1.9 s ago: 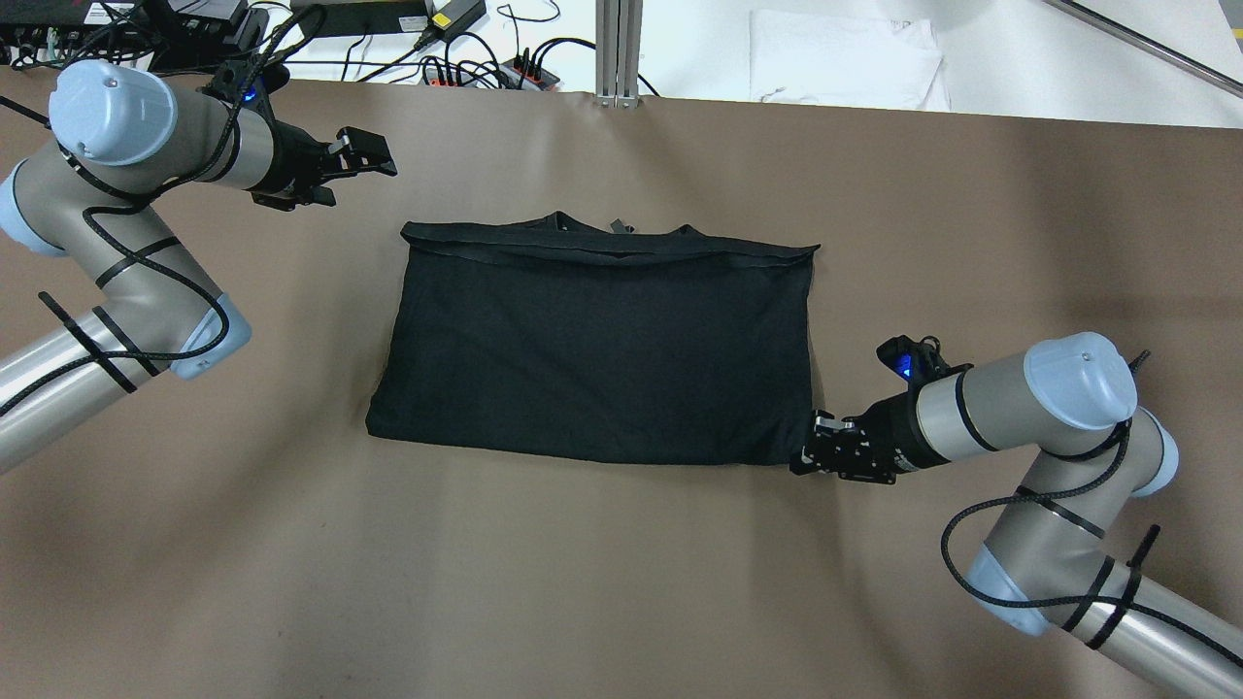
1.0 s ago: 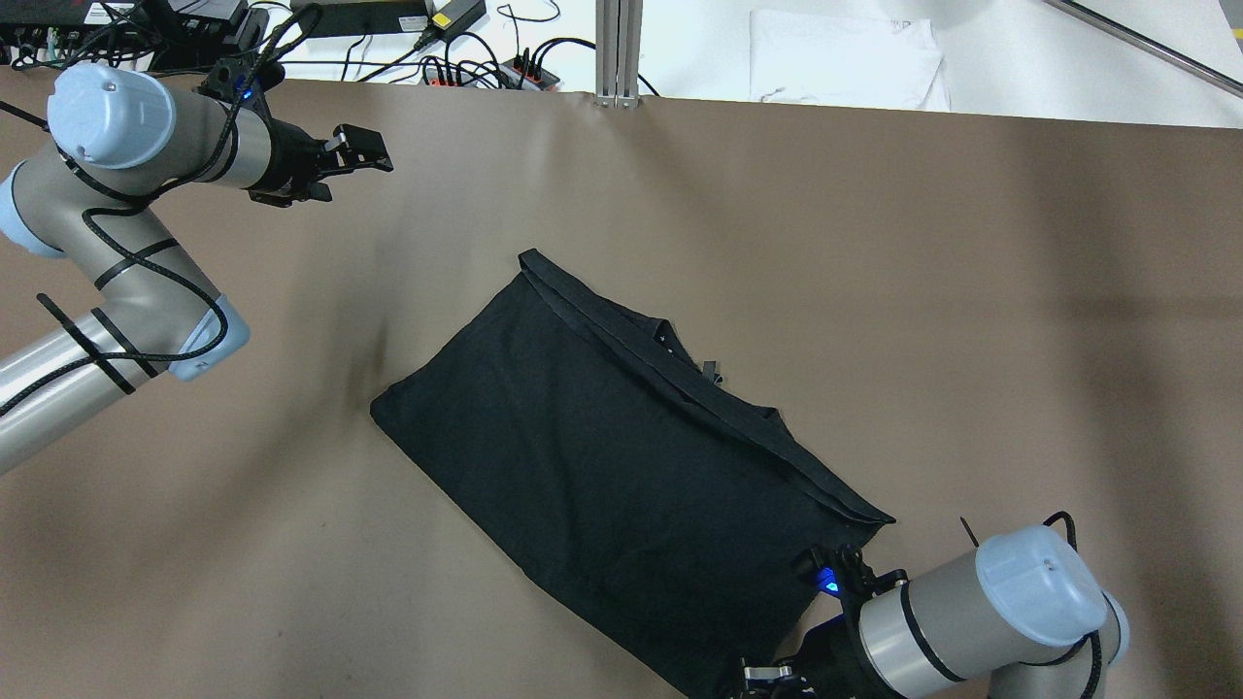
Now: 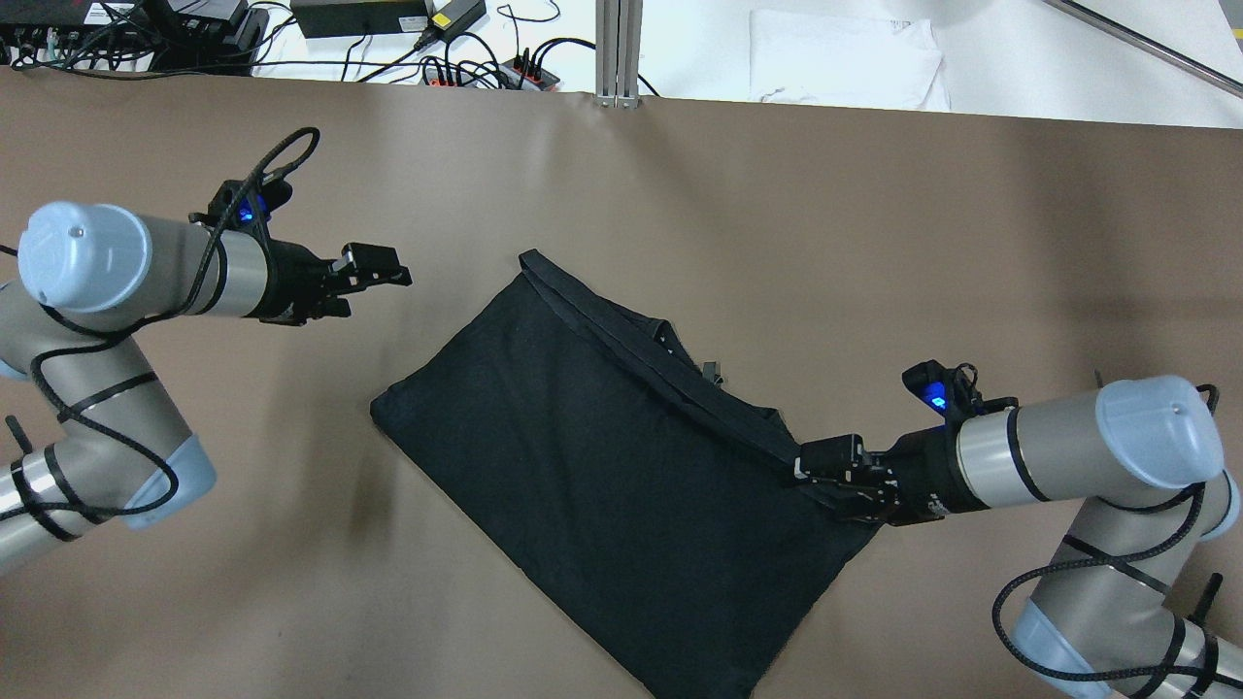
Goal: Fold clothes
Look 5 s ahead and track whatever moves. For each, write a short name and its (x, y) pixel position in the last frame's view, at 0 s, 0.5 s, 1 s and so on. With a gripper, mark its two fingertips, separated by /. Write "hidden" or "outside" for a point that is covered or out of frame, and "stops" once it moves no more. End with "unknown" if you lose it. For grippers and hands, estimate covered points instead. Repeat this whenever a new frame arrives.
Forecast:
black t-shirt: (633, 480) (633, 480) (633, 480) (633, 480) (633, 480) (633, 472) (635, 453) (626, 430) (617, 403) (611, 384) (610, 381)
robot's left gripper: (353, 306)/(408, 277) (346, 410)/(399, 387) (361, 436)/(415, 416) (368, 435)/(421, 416) (397, 422)/(413, 416) (406, 400)/(409, 399) (434, 348)/(436, 347) (459, 271)/(462, 270) (487, 224)/(489, 223) (504, 198)/(507, 197) (485, 171)/(518, 158)
robot's right gripper: (779, 481)/(831, 513) (804, 434)/(855, 467) (806, 428)/(856, 461) (806, 429)/(856, 462) (807, 431)/(857, 465) (810, 434)/(860, 467) (811, 435)/(861, 468) (816, 438)/(867, 471) (820, 437)/(870, 471) (819, 435)/(870, 469) (816, 426)/(866, 455)

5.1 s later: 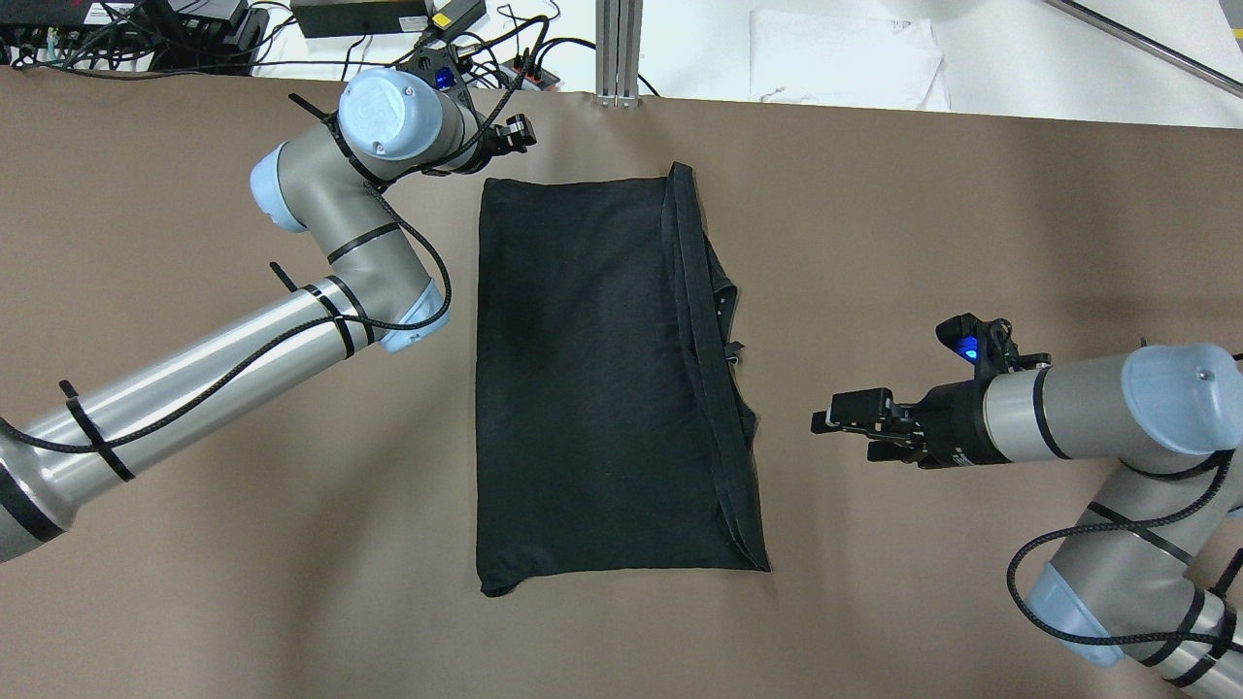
robot's left gripper: (479, 163)/(520, 148) (449, 154)/(509, 136) (425, 161)/(488, 143) (401, 174)/(465, 155) (386, 182)/(449, 164) (385, 183)/(448, 165) (388, 186)/(452, 167) (399, 186)/(462, 167) stops
robot's right gripper: (813, 424)/(865, 451) (764, 366)/(824, 385) (717, 316)/(788, 322) (676, 305)/(744, 302) (660, 330)/(724, 323) (654, 340)/(717, 331) (672, 335)/(734, 324) (716, 312)/(776, 298) (803, 276)/(862, 256) (735, 275)/(796, 260) (698, 297)/(759, 285)

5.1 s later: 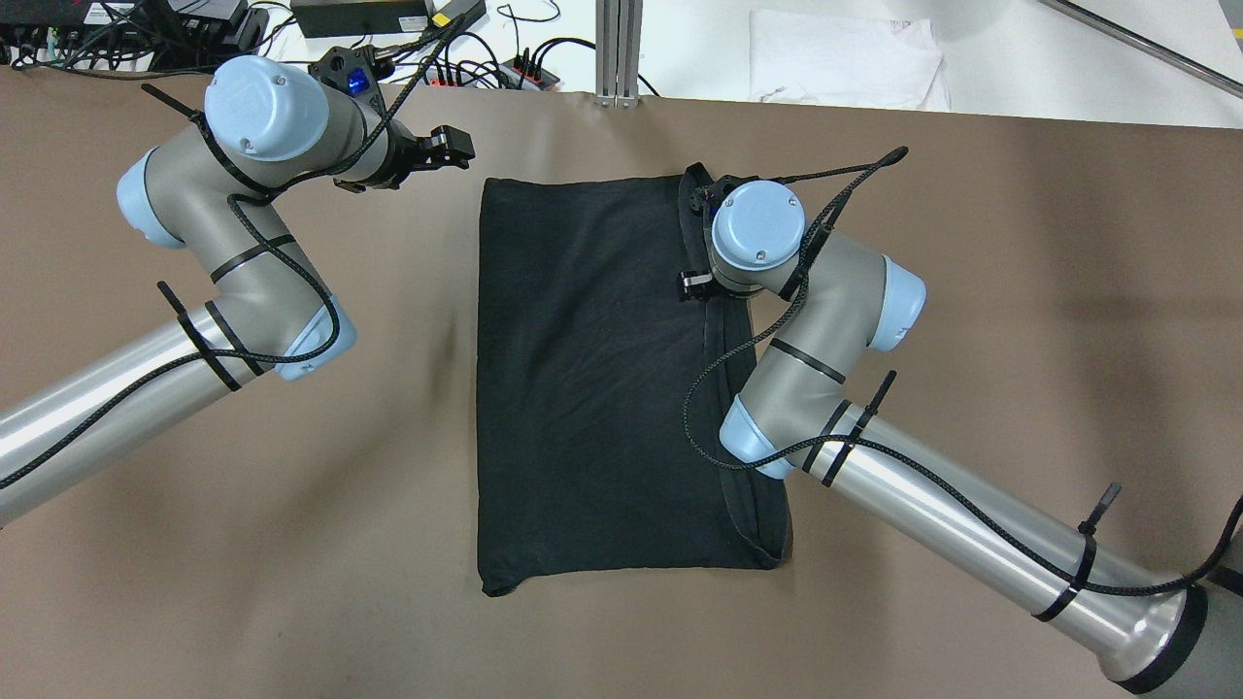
robot's right gripper: (702, 295)/(762, 283) (704, 289)/(764, 277) (690, 282)/(750, 270) (695, 287)/(755, 276) (704, 286)/(763, 273) (736, 278)/(795, 264) (744, 266)/(803, 253) (723, 282)/(782, 270) (731, 306)/(790, 296) (768, 310)/(827, 300) (748, 307)/(809, 302)

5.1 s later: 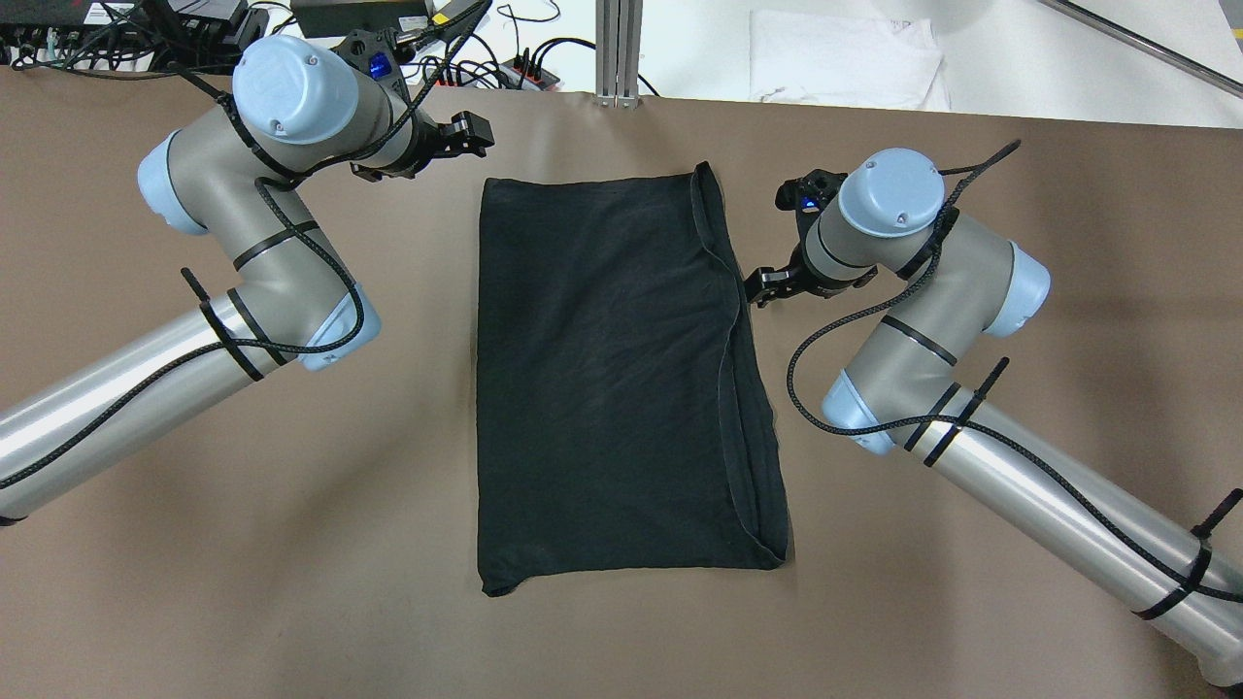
robot's left gripper: (415, 171)/(481, 151) (416, 170)/(481, 150) (419, 170)/(484, 150) (420, 169)/(484, 148) (413, 162)/(479, 142) (361, 125)/(429, 108) (298, 102)/(366, 90) stops
robot's right gripper: (735, 315)/(797, 312) (703, 354)/(765, 355) (745, 385)/(807, 384) (794, 378)/(857, 374) (691, 297)/(755, 293) (601, 236)/(664, 232) (621, 241)/(679, 236) (638, 241)/(696, 236) (685, 204)/(742, 200) (647, 202)/(706, 204) (644, 237)/(704, 237)

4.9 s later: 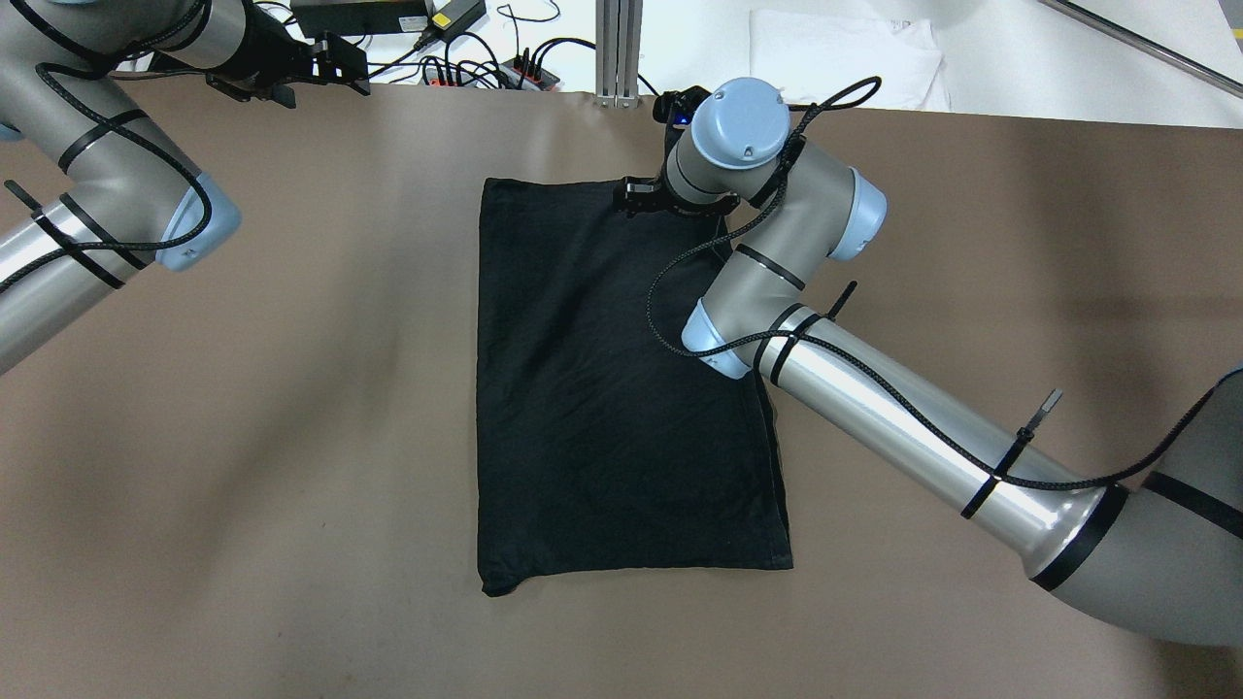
robot's left gripper: (298, 101)/(366, 88) (298, 100)/(366, 87) (299, 101)/(368, 88) (297, 104)/(366, 91) (299, 104)/(368, 91) (319, 128)/(384, 103) (382, 225)/(437, 186) (402, 270)/(455, 230) (400, 281)/(453, 241) (403, 283)/(456, 244) (410, 288)/(463, 250)
robot's right gripper: (631, 231)/(692, 232) (682, 244)/(742, 239) (717, 246)/(776, 240) (726, 252)/(784, 246) (714, 234)/(775, 231) (702, 263)/(764, 279) (696, 357)/(754, 383) (706, 451)/(764, 482) (690, 505)/(749, 532) (706, 501)/(764, 524) (703, 498)/(761, 521)

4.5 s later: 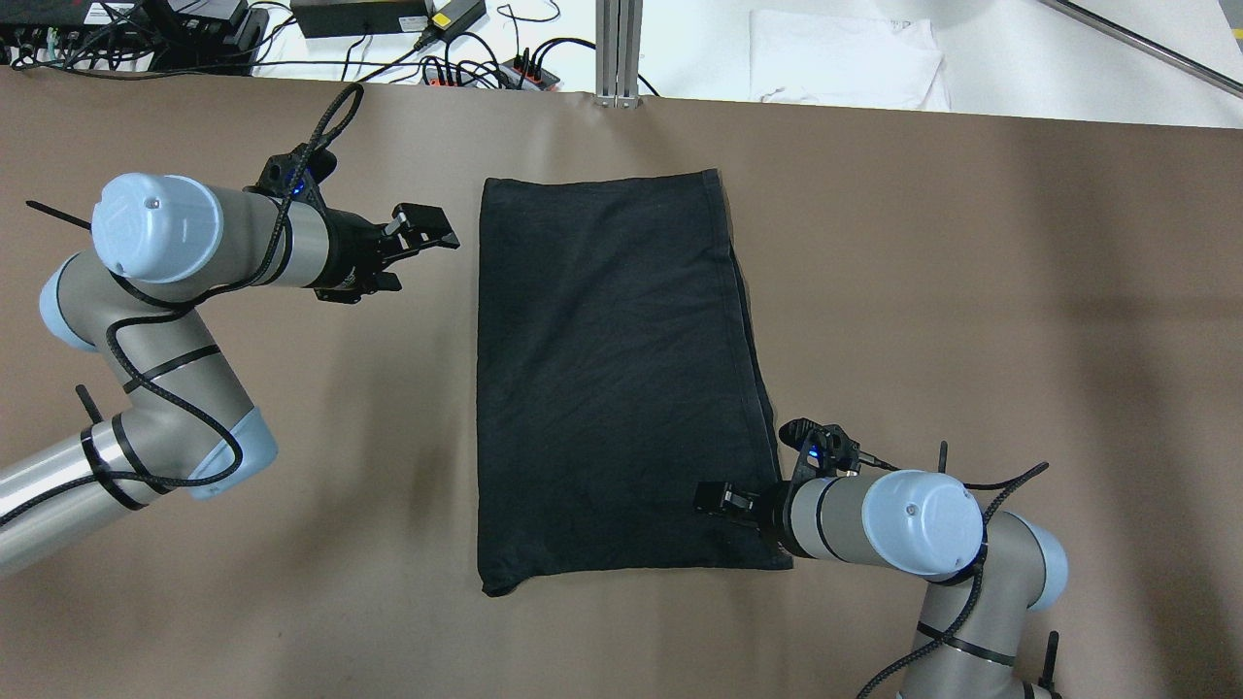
robot's left gripper: (403, 283)/(456, 244) (410, 288)/(463, 250) (412, 289)/(465, 252) (411, 290)/(464, 253) (415, 297)/(469, 260) (422, 397)/(473, 353) (443, 539)/(496, 501) (434, 589)/(489, 556) (443, 594)/(498, 562) (465, 582)/(507, 557) (490, 563)/(493, 561)
robot's right gripper: (706, 501)/(764, 524) (703, 498)/(760, 521) (684, 490)/(738, 513) (686, 492)/(696, 498) (674, 489)/(681, 493) stops

